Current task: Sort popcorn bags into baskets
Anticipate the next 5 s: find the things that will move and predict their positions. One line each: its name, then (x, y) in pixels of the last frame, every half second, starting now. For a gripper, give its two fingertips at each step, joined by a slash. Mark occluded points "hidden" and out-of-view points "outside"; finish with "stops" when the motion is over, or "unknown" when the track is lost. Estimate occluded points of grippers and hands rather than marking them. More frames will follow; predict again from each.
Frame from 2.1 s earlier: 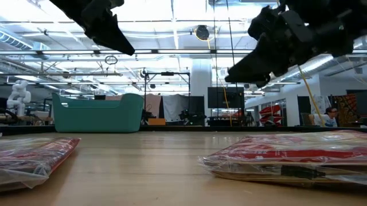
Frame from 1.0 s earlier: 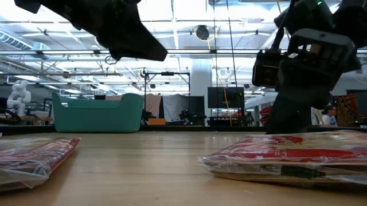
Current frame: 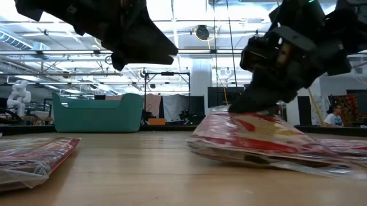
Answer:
red popcorn bag: (261, 140) (232, 122) (227, 116) (189, 110) (172, 97) (164, 92) (165, 89) (173, 86) (178, 66) (179, 39) (179, 33)
robot's left gripper: (173, 60)/(177, 52) (188, 101)/(204, 79) (204, 111)/(208, 106) (180, 108)/(180, 107) (162, 76)/(162, 76) (155, 86)/(155, 85) (159, 78)/(159, 76) (137, 102)/(141, 99) (144, 91)/(147, 85) (155, 43)/(157, 32) (157, 37)/(157, 36)
robot's right gripper: (235, 114)/(235, 114) (219, 92)/(219, 92) (213, 78)/(213, 78) (216, 73)/(216, 76) (206, 52)/(209, 67) (194, 74)/(197, 83) (191, 86)/(191, 88) (197, 83)/(197, 84) (199, 60)/(199, 60) (201, 41)/(201, 42) (201, 37)/(201, 38)

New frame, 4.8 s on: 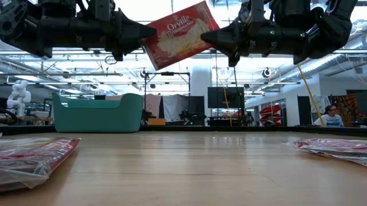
red popcorn bag: (179, 35) (179, 30) (145, 45) (121, 62) (113, 80) (106, 97) (102, 104) (100, 107) stops
robot's left gripper: (156, 38)/(157, 32) (155, 32)/(155, 30) (123, 37)/(123, 36) (104, 54)/(105, 54) (94, 72)/(95, 71) (92, 89)/(94, 88) (93, 87)/(99, 88) (106, 88)/(108, 87) (93, 105)/(94, 105) (89, 106)/(90, 107) (89, 104)/(90, 105)
robot's right gripper: (201, 39)/(201, 39) (200, 43)/(201, 46) (202, 62)/(203, 67) (203, 68)/(204, 72) stops

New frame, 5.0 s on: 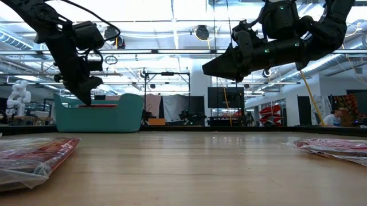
red popcorn bag: (343, 150) (343, 150) (343, 150) (343, 150) (343, 150) (344, 150) (360, 149) (364, 149) (362, 146) (360, 143) (314, 128)
robot's left gripper: (89, 104)/(90, 105) (80, 102)/(82, 103) (98, 107)/(99, 108) (104, 101)/(105, 101) (120, 85)/(121, 84) (145, 64)/(145, 62) (146, 82)/(146, 81) (147, 82)/(147, 81) (149, 84)/(149, 83) (149, 84)/(149, 83) (158, 66)/(159, 62)
robot's right gripper: (203, 69)/(205, 73) (203, 69)/(205, 73) (203, 69)/(205, 73) (203, 69)/(205, 74) (213, 82)/(213, 88) (294, 120)/(286, 132) outside outside outside outside (321, 98)/(321, 98)

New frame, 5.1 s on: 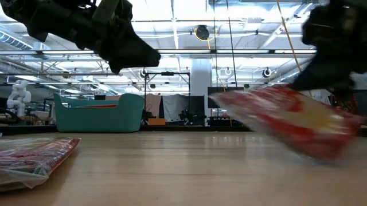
red popcorn bag: (292, 121) (218, 96) (209, 98) (210, 99) (206, 99) (185, 95) (177, 101) (176, 108) stops
robot's left gripper: (159, 63)/(160, 58) (164, 67)/(169, 53) (171, 98)/(178, 94) (175, 102)/(181, 99) (178, 100)/(178, 100) (158, 80)/(158, 80) (153, 84)/(153, 84) (146, 94)/(146, 93) (136, 102)/(138, 99) (140, 105)/(142, 102) (161, 105)/(162, 105)
robot's right gripper: (297, 89)/(297, 89) (237, 61)/(237, 61) (226, 65)/(226, 65) (225, 65)/(225, 65) (225, 66)/(226, 66) (227, 77)/(230, 82) (204, 99)/(207, 103) (203, 105)/(203, 106) stops

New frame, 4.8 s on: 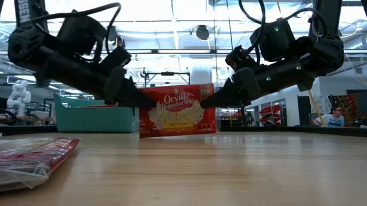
red popcorn bag: (177, 110) (176, 109) (153, 71) (126, 51) (119, 72) (112, 92) (108, 94) (104, 100) (102, 105) stops
robot's left gripper: (153, 106)/(156, 105) (161, 103)/(162, 102) (142, 62)/(142, 61) (117, 43)/(118, 43) (108, 64)/(109, 64) (105, 81)/(107, 80) (100, 84)/(103, 83) (100, 77)/(107, 77) (106, 91)/(112, 90) (115, 108)/(119, 108) (127, 90)/(131, 90)
robot's right gripper: (203, 106)/(203, 106) (203, 106)/(203, 106) (210, 98)/(211, 99) (213, 97)/(214, 97) (214, 99)/(215, 98) (219, 101)/(221, 101) (219, 98)/(220, 98) (219, 98)/(220, 98) (217, 93)/(218, 94) stops

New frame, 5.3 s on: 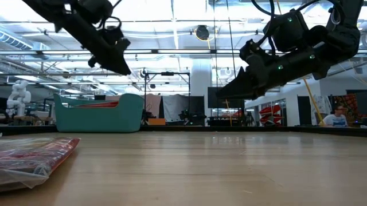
red popcorn bag: (26, 160) (26, 160) (26, 160) (31, 158) (54, 149) (102, 132) (150, 115) (182, 101) (191, 91) (200, 81) (198, 47)
robot's left gripper: (128, 75)/(131, 74) (114, 72)/(113, 68) (92, 82)/(73, 63) (76, 143)/(53, 144) (117, 126)/(116, 127) (169, 81)/(168, 81) (181, 70)/(181, 70) (182, 68)/(182, 68) (176, 63)/(178, 66) (151, 63)/(158, 64) (161, 56)/(164, 50)
robot's right gripper: (218, 96)/(219, 97) (220, 91)/(221, 95) (227, 82)/(226, 88) (241, 71)/(239, 79) (231, 66)/(232, 73) (197, 57)/(199, 69) (193, 67)/(198, 83) (181, 81)/(183, 91) (181, 90)/(181, 91) (202, 72)/(202, 73) (211, 42)/(211, 43)

